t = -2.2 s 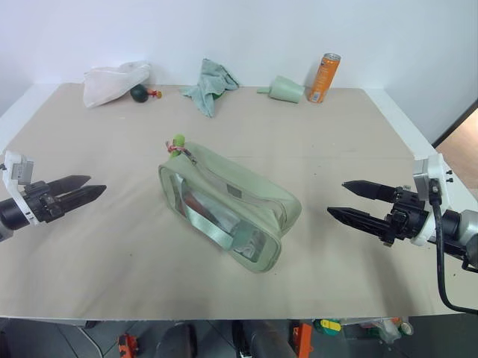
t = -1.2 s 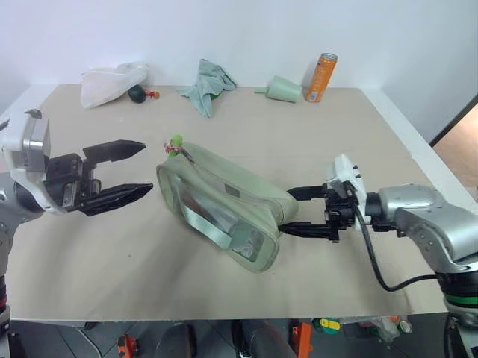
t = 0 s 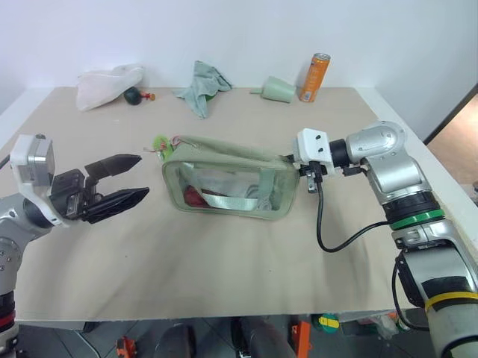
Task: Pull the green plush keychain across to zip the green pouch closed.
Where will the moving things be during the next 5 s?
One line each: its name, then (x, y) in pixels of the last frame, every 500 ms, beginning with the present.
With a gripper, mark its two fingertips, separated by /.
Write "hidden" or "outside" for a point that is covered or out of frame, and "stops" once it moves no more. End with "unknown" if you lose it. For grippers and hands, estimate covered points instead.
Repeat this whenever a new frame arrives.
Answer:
green zippered pouch: (230, 179) (237, 181) stops
green plush keychain: (164, 148) (175, 147) (177, 147) (177, 147) (176, 147) (176, 148) (175, 151) (174, 152) (174, 152) (175, 149) (191, 138)
left gripper: (142, 157)/(149, 189) (140, 154)/(147, 185) (143, 152)/(149, 182) (144, 152)/(151, 182) (145, 152)/(152, 183) (143, 151)/(150, 181) (131, 147)/(140, 172) (136, 156)/(150, 168) (162, 151)/(176, 154) (170, 151)/(177, 152) (187, 133)/(191, 137)
right gripper: (279, 159)/(279, 163) (278, 136)/(276, 162) (314, 119)/(309, 150) (311, 136)/(305, 160) (295, 161)/(291, 176) (284, 180)/(279, 188) stops

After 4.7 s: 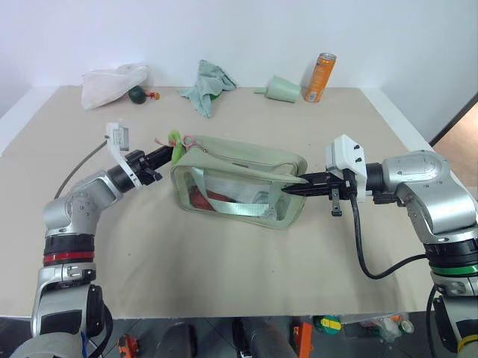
green zippered pouch: (239, 182) (239, 183) (239, 183) (238, 183) (238, 183) (239, 184) (240, 185) (246, 187) (249, 187) stops
green plush keychain: (176, 147) (201, 132) (216, 141) (221, 145) (220, 145) (219, 146) (219, 147) (224, 149) (227, 150) (230, 145) (249, 136)
left gripper: (173, 147)/(177, 149) (197, 123)/(201, 129) (208, 125)/(219, 136) (181, 131)/(192, 143) (172, 161)/(184, 175) (183, 169)/(189, 174) (186, 169)/(190, 172) (191, 171)/(195, 173) (194, 171)/(198, 174) stops
right gripper: (285, 181)/(281, 189) (285, 181)/(281, 189) (285, 181)/(281, 189) (285, 181)/(280, 189) (285, 180)/(280, 188) (286, 180)/(282, 188) (299, 155)/(293, 183) (245, 135)/(241, 177) (218, 145)/(217, 176) (222, 154)/(221, 160) (258, 127)/(257, 133)

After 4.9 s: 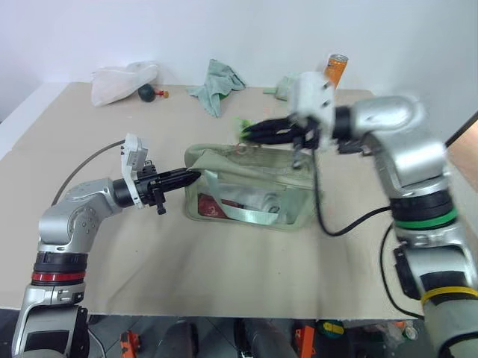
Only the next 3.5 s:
green plush keychain: (249, 133) (251, 148) (252, 148) (254, 148) (260, 145) (293, 133) (313, 160) (324, 214)
right gripper: (241, 131)/(240, 137) (326, 111)/(325, 116) (298, 116)/(295, 130) (269, 120)/(266, 143) (259, 124)/(254, 146) (291, 117)/(288, 127) (309, 149)/(308, 154) (320, 207)/(319, 211)

